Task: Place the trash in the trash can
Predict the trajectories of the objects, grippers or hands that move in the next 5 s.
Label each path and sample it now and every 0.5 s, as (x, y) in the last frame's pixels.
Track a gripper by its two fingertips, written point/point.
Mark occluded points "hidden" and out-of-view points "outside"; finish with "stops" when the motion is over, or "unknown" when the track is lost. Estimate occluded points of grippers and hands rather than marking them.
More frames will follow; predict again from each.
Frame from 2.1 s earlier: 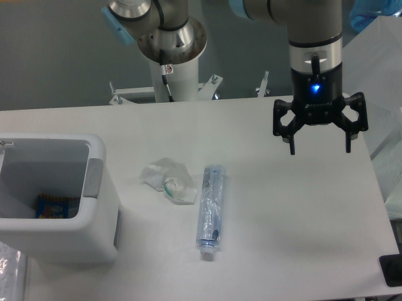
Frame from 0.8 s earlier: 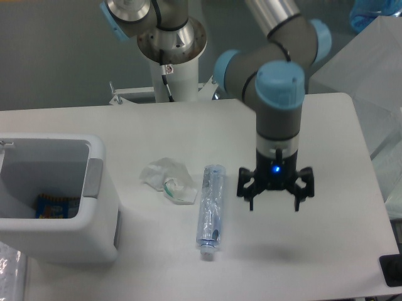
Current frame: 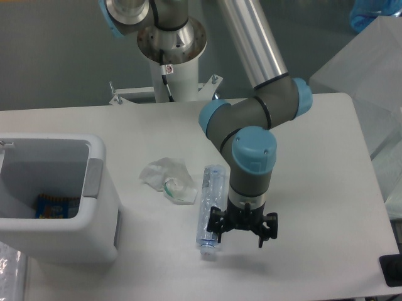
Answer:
clear plastic bottle: (211, 209) (211, 209) (211, 209) (211, 209) (211, 209) (211, 209) (210, 210) (213, 211) (228, 218) (225, 219) (173, 201)
gripper: (259, 245)/(221, 241) (240, 255)/(203, 250) (223, 261)/(188, 257) (220, 260)/(186, 255) (219, 254)/(189, 250) (215, 254)/(193, 251) (214, 255)/(194, 252) (210, 254)/(201, 253) (238, 271)/(227, 270) (247, 276)/(232, 275) (170, 253)/(151, 250)

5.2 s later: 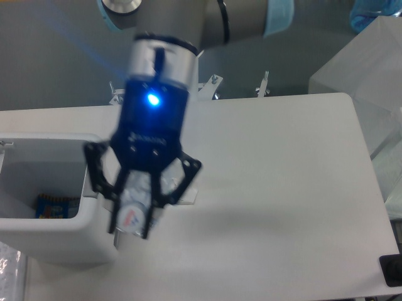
clear plastic bottle: (148, 192) (72, 166) (40, 170) (31, 181) (32, 186) (35, 194) (35, 211) stops
gripper: (131, 232)/(112, 228) (52, 199)/(31, 194) outside outside outside outside (60, 232)/(0, 217) (229, 222)/(177, 229) (267, 200)/(227, 214) (235, 177)/(198, 181) (206, 172)/(172, 178)

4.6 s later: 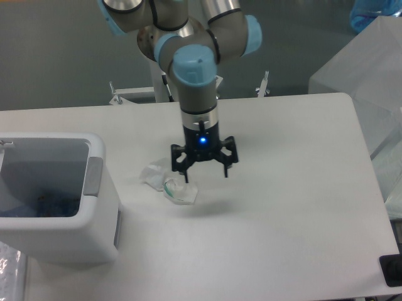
crumpled white plastic wrapper: (170, 181) (170, 181) (170, 181) (170, 181) (168, 182) (173, 186) (186, 200) (174, 195) (110, 178) (50, 177) (41, 185)
gripper: (227, 173)/(192, 178) (202, 169)/(169, 176) (199, 170)/(167, 179) (190, 172)/(172, 177) (184, 174)/(175, 177) (187, 180)/(186, 180) (208, 205)/(207, 206) (212, 197)/(210, 197) (137, 168)/(134, 168) (70, 177)/(68, 177) (43, 184)/(39, 183)

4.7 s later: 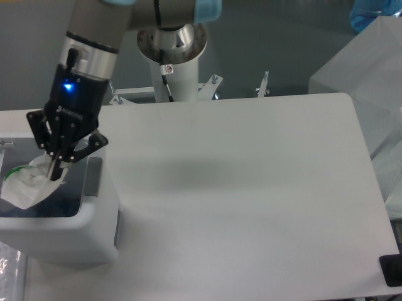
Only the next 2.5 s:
crumpled white plastic wrapper: (34, 181) (46, 188) (58, 194) stops
gripper: (53, 178)/(51, 177) (58, 195)/(25, 179) (76, 186)/(27, 166) (226, 200)/(171, 198) (313, 185)/(260, 185) unknown

